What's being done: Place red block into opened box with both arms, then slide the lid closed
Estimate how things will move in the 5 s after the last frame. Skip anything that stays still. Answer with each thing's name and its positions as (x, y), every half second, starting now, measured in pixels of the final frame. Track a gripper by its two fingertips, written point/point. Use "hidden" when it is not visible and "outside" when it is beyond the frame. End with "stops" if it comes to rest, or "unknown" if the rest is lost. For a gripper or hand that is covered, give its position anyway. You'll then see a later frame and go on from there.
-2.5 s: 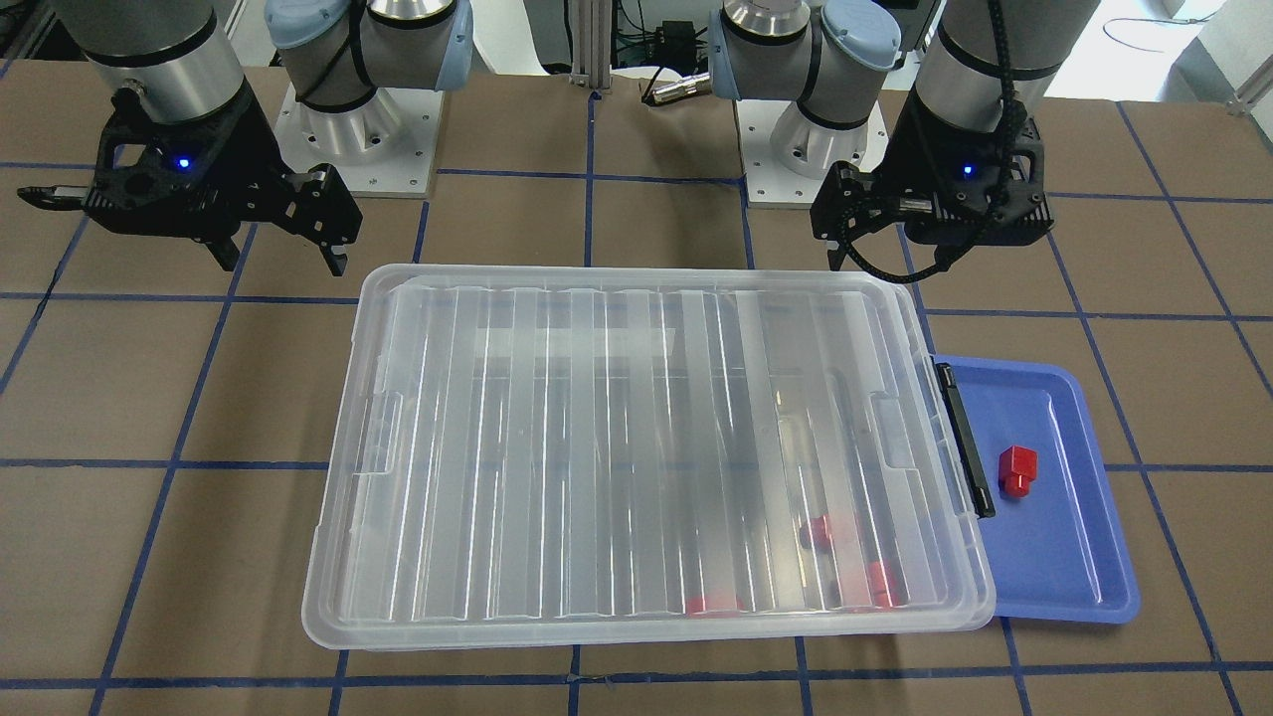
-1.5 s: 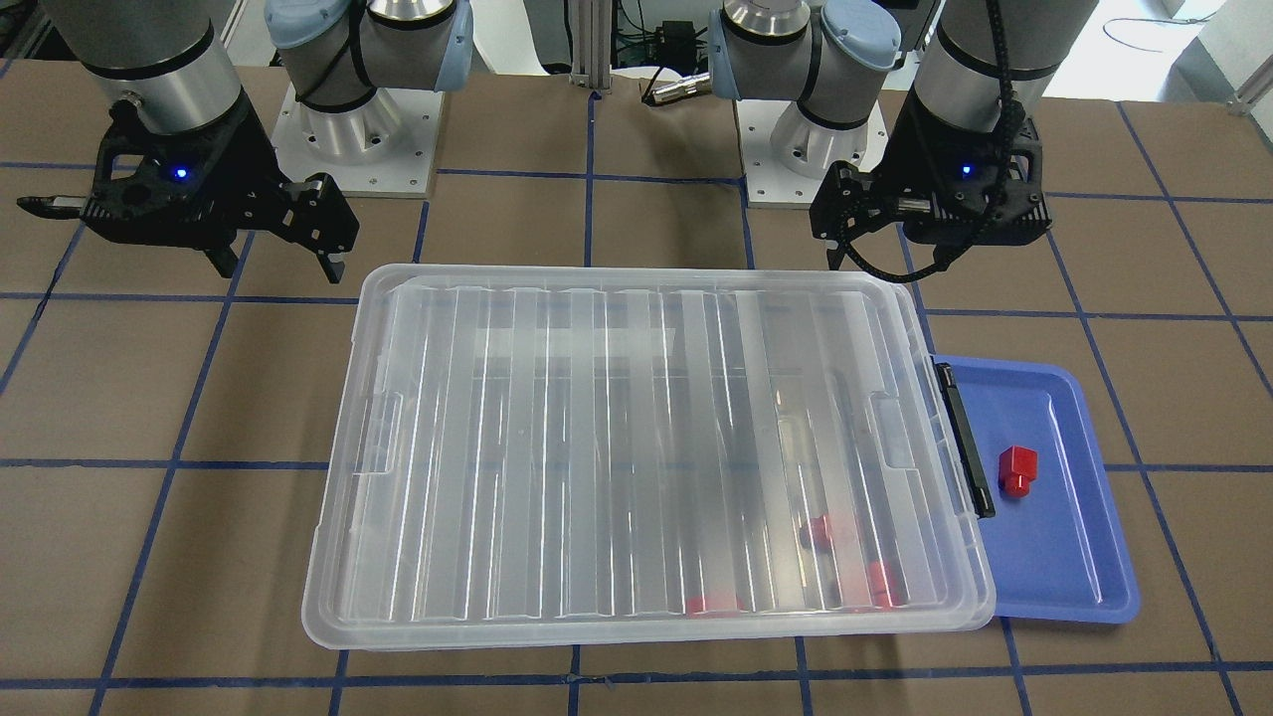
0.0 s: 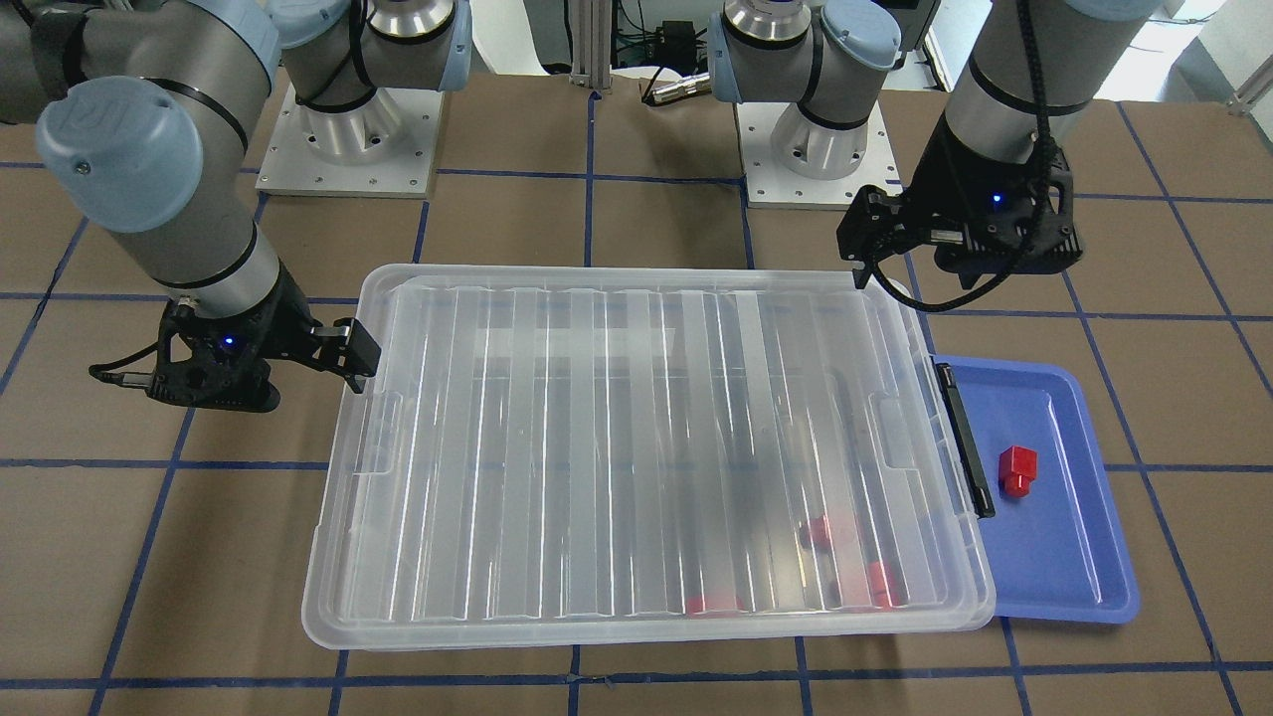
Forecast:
clear plastic lid: (644, 452) (644, 452) (644, 452) (614, 453) (574, 456) (518, 457) (494, 457) (471, 456) (447, 455) (431, 453) (416, 451)
red block: (1018, 471) (1018, 471) (1018, 471) (1018, 471) (1018, 471) (1019, 471) (1023, 470) (1028, 469) (1031, 467) (988, 445) (945, 423)
robot's left gripper: (961, 284)/(865, 283) (1028, 324)/(934, 320) (1089, 383)/(1003, 374) (1096, 432)/(1016, 416) (1080, 449)/(1005, 431) (1062, 470)/(991, 450) (1048, 487)/(982, 471) (1029, 483)/(1001, 476) (1041, 463)/(1015, 457) (1072, 431)/(1042, 424) (1012, 405)/(979, 397)
robot's right gripper: (357, 385)/(270, 377) (360, 394)/(274, 386) (361, 398)/(276, 391) (348, 402)/(261, 394) (302, 408)/(213, 399) (250, 411)/(159, 402) (219, 411)/(129, 399) (202, 411)/(110, 400) (174, 408)/(78, 398) (147, 401)/(48, 392) (137, 399)/(38, 389)

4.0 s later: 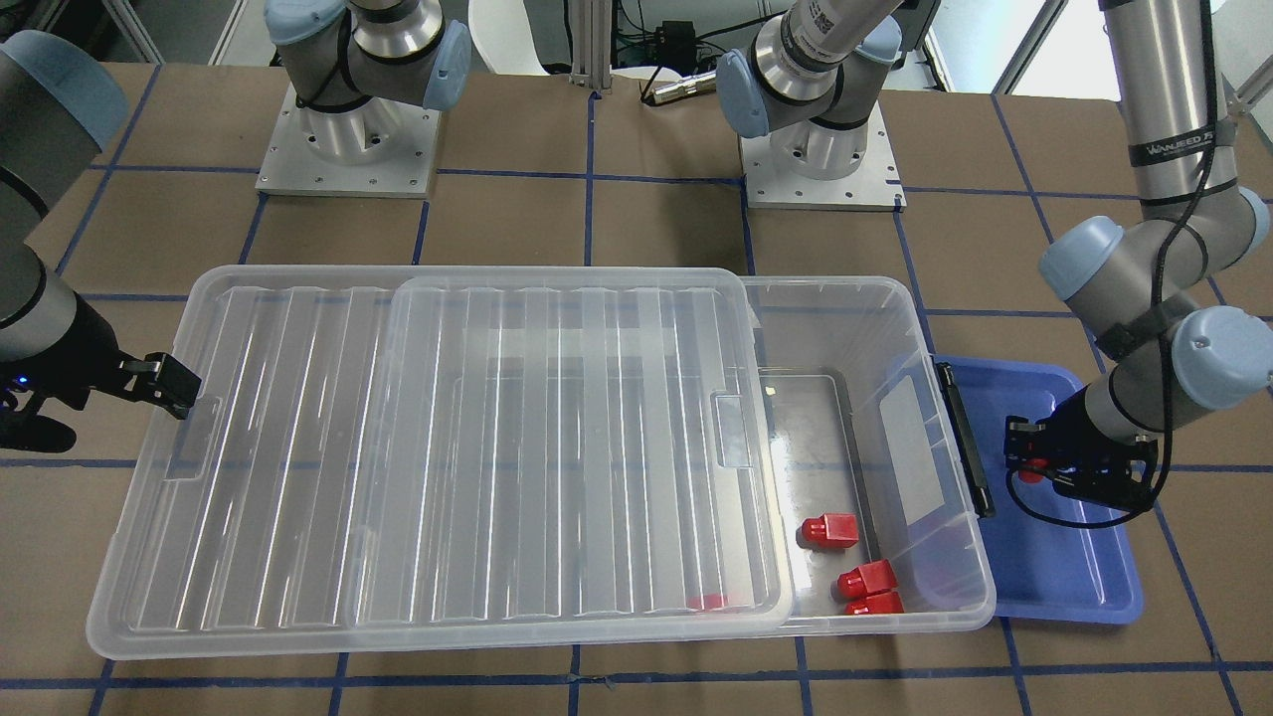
clear plastic lid: (448, 455) (432, 453) (416, 452) (400, 450) stops
red block: (1032, 467) (990, 446) (947, 424) (904, 402) (862, 408) (821, 414) (815, 420) (808, 425) (801, 428) stops
robot's left gripper: (1040, 464)/(1014, 458) (1072, 432)/(1041, 425) (1015, 406)/(982, 398) (919, 404)/(886, 399) (857, 406)/(828, 402) (819, 422)/(791, 419) (809, 434)/(783, 431) (814, 438)/(788, 436) (815, 435)/(785, 433) (841, 432)/(772, 429) (862, 403)/(786, 400)
robot's right gripper: (175, 408)/(80, 398) (148, 402)/(48, 392) (137, 399)/(38, 389) (147, 389)/(46, 380) (159, 380)/(57, 373) (151, 374)/(48, 365) stops

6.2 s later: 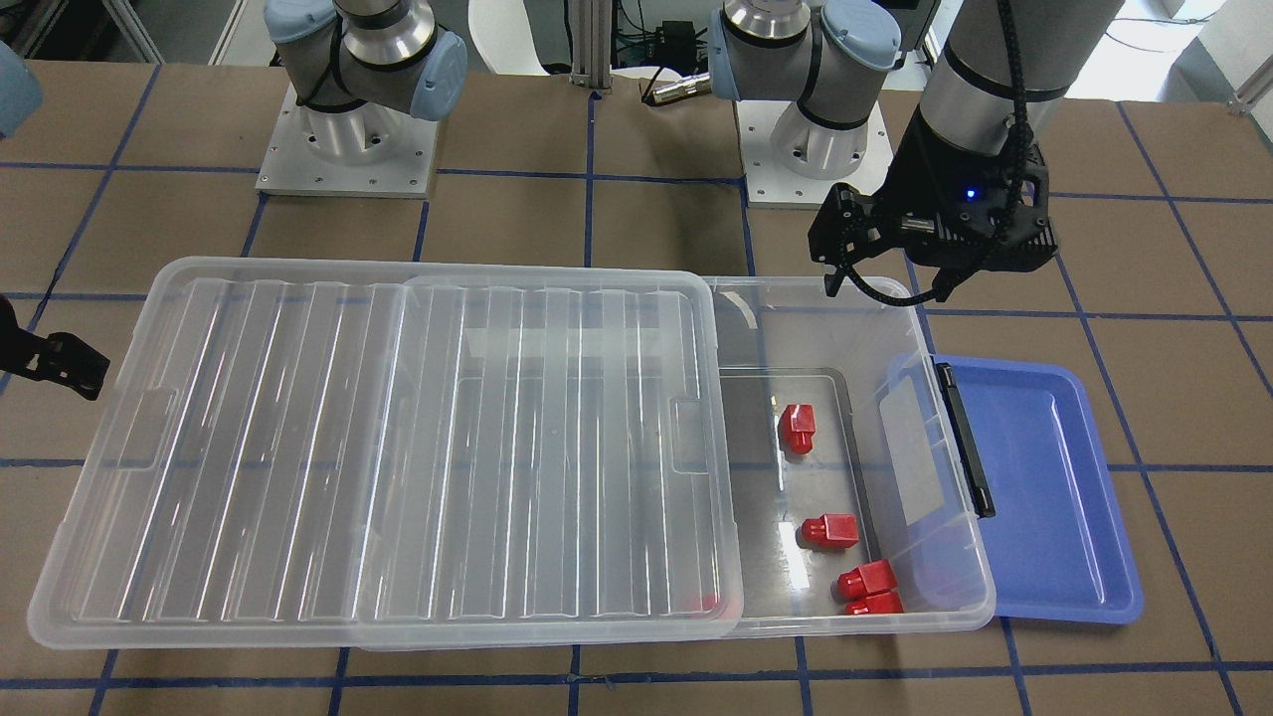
clear plastic lid: (400, 450) (400, 450) (412, 450) (467, 452) (522, 455) (567, 454) (611, 452) (636, 452) stops
robot's left gripper: (931, 297)/(833, 291) (930, 295)/(832, 289) (928, 294)/(830, 289) (928, 288)/(831, 283) (929, 286)/(832, 281) (930, 284)/(832, 279) (930, 283)/(832, 278) (930, 282)/(833, 277) (930, 282)/(832, 277) (936, 275)/(837, 271) (949, 260)/(848, 257)
robot's right gripper: (91, 389)/outside (98, 391)/(2, 379) (117, 397)/(23, 386) (151, 406)/(60, 397) (215, 414)/(125, 402) (278, 415)/(190, 400) (319, 413)/(232, 396) (327, 410)/(240, 394) (311, 390)/(219, 374) (286, 368)/(191, 350) (346, 320)/(249, 311)

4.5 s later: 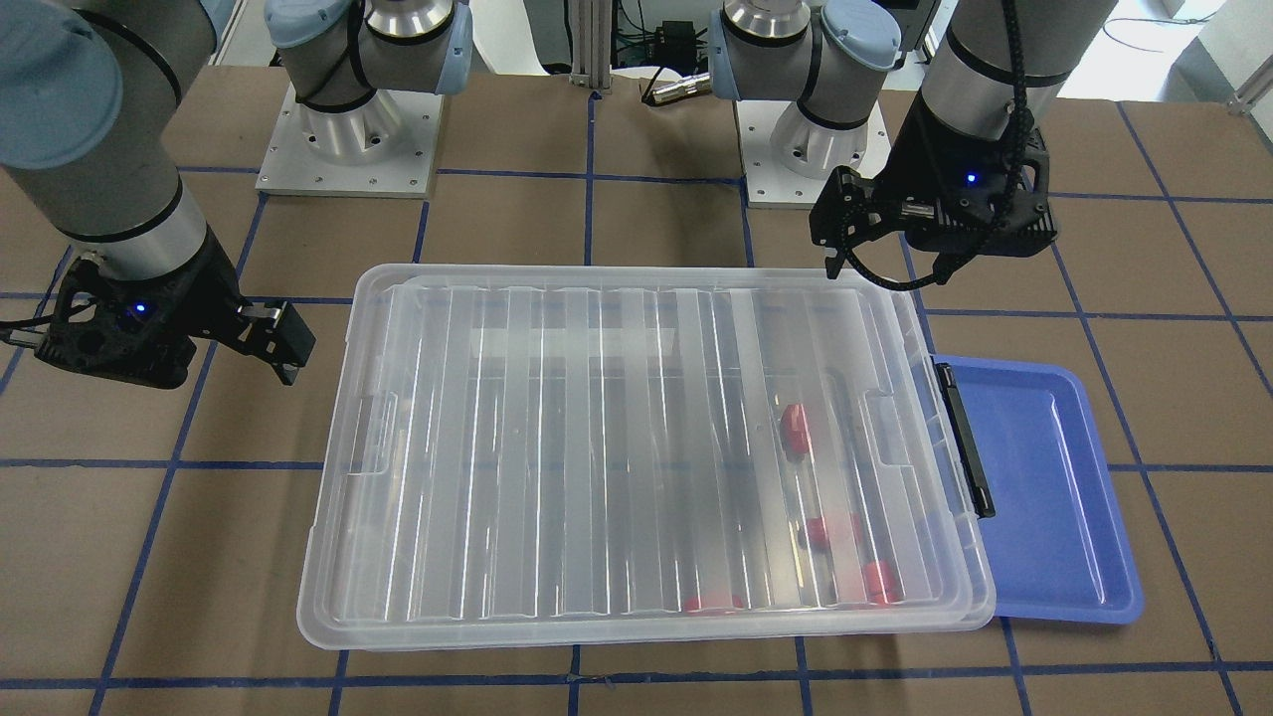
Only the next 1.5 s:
robot's right gripper: (287, 364)/(191, 346) (352, 318)/(255, 310) (369, 290)/(273, 284) (352, 272)/(255, 265)

